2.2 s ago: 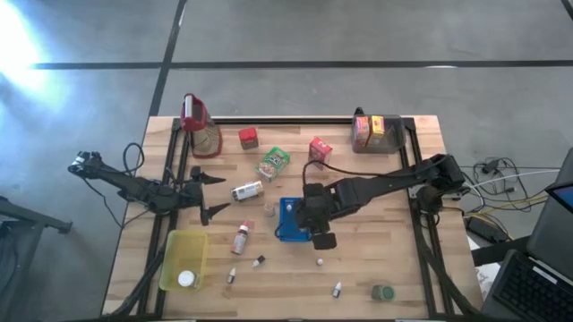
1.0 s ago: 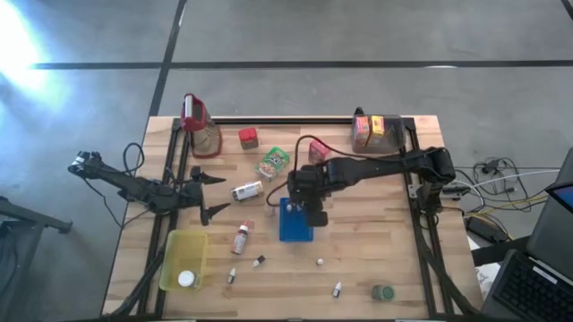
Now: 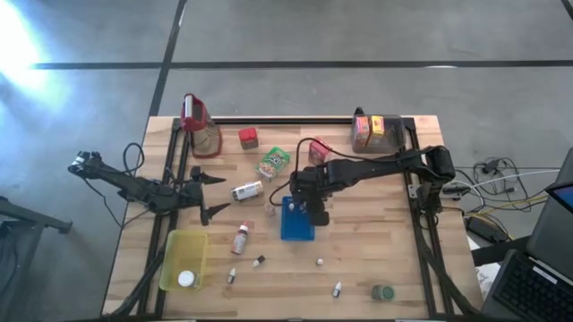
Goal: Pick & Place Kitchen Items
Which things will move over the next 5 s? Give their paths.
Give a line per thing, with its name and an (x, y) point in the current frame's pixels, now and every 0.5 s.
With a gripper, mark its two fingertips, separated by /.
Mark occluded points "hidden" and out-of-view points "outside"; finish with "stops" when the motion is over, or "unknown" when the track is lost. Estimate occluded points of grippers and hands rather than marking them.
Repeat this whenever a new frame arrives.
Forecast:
spice jar with green lid: (383, 292) (383, 292) (383, 292) (383, 292) (383, 292) (383, 292) (383, 292) (383, 292) (379, 289) (374, 285) (368, 278)
robot's right gripper: (307, 208)/(306, 200) (310, 208)/(309, 198) (317, 209)/(317, 201) (330, 222)/(329, 219) (339, 236)/(339, 236) (357, 259)/(357, 259) (388, 281)/(388, 281) (412, 292)/(412, 292) (402, 311)/(402, 311) (387, 299)/(387, 299) (372, 279)/(372, 279)

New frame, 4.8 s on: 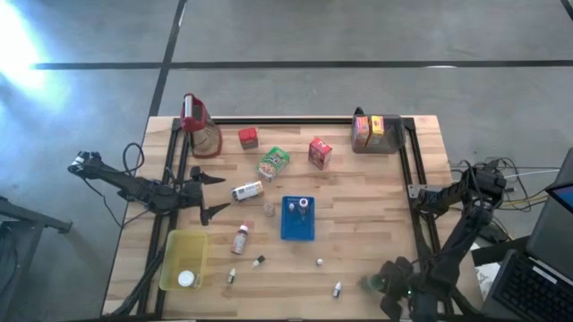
robot's right gripper: (377, 289)/(377, 289) (368, 271)/(368, 271) (378, 284)/(379, 280) (376, 279)/(377, 264) (372, 279)/(372, 258) (364, 285)/(363, 264) (361, 285)/(360, 266) (359, 280)/(359, 266) (358, 280)/(358, 267) (359, 283)/(358, 271) (360, 285)/(360, 273)

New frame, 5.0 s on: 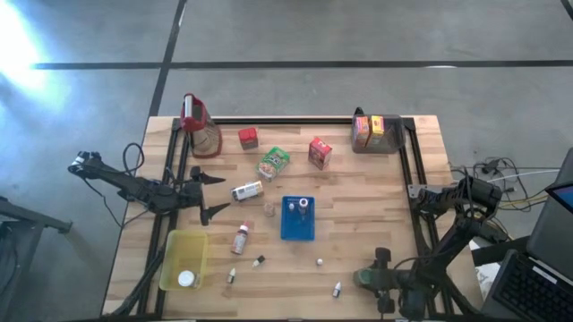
spice jar with green lid: (364, 278) (366, 279) (363, 276) (360, 273) (357, 271) (353, 269) (350, 267) stops
robot's left gripper: (226, 182)/(231, 204) (226, 183)/(232, 201) (227, 186)/(232, 202) (232, 186)/(236, 207) (244, 192)/(249, 215) (272, 201)/(276, 227) (307, 215)/(309, 242) (327, 229)/(328, 256) (336, 242)/(337, 269) (345, 246)/(346, 273) (348, 247)/(348, 274)
robot's right gripper: (360, 285)/(360, 273) (362, 287)/(362, 275) (362, 287)/(362, 275) (358, 283)/(357, 271) (354, 272)/(353, 260) (350, 277)/(349, 265) (345, 273)/(343, 261) (344, 271)/(342, 259) stops

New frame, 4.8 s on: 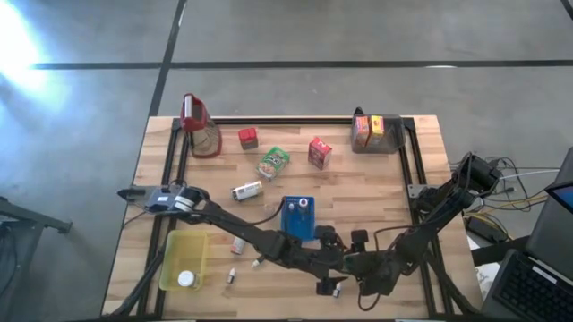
spice jar with green lid: (347, 265) (346, 263) (344, 261) (336, 255) (330, 252) (329, 249) (328, 248) (328, 247) (328, 247) hidden hidden
robot's left gripper: (347, 247)/(347, 275) (349, 243)/(349, 270) (346, 239)/(346, 266) (338, 240)/(337, 265) (330, 235)/(329, 260) (333, 230)/(333, 257) (328, 230)/(328, 256) (327, 231)/(328, 253) (326, 239)/(326, 253) (317, 233)/(317, 247) (284, 214)/(289, 228)
robot's right gripper: (342, 268)/(340, 256) (341, 268)/(340, 256) (339, 266)/(338, 254) (330, 262)/(328, 250) (321, 262)/(319, 249) (321, 261)/(318, 248) (320, 260)/(318, 247) (320, 259)/(318, 247) (319, 259)/(318, 246) (322, 261)/(320, 243) (334, 245)/(333, 235)

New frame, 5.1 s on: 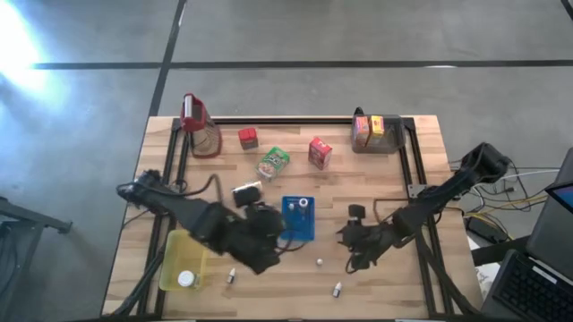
spice jar with green lid: hidden (235, 224) (203, 223) (187, 241) (182, 253) (188, 259) stops
robot's left gripper: (277, 213)/(282, 228) (236, 210)/(241, 224) (205, 212)/(210, 225) (192, 232)/(193, 245) (187, 245)/(186, 258) (193, 253)/(191, 266) (199, 253)/(196, 266) (198, 254)/(194, 269) (198, 253)/(193, 272) (195, 260)/(185, 279) (202, 241)/(195, 263)
robot's right gripper: (337, 241)/(337, 234) (352, 223)/(352, 223) (357, 220)/(357, 219) stops

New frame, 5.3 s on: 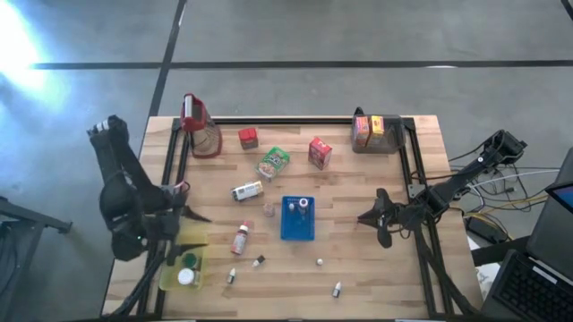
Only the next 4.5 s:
robot's left gripper: (211, 222)/(209, 244) (233, 206)/(236, 228) (249, 178)/(256, 197) (252, 172)/(260, 189) (250, 167)/(260, 184) (241, 162)/(252, 177) (232, 158)/(245, 172) stops
robot's right gripper: (357, 221)/(357, 219) (357, 221)/(357, 219) (357, 222)/(357, 218) (357, 224)/(357, 216) (355, 225)/(355, 217) (349, 210)/(350, 200) (345, 171)/(352, 163) (326, 160)/(334, 150) (319, 152)/(329, 140) (320, 150)/(329, 139)

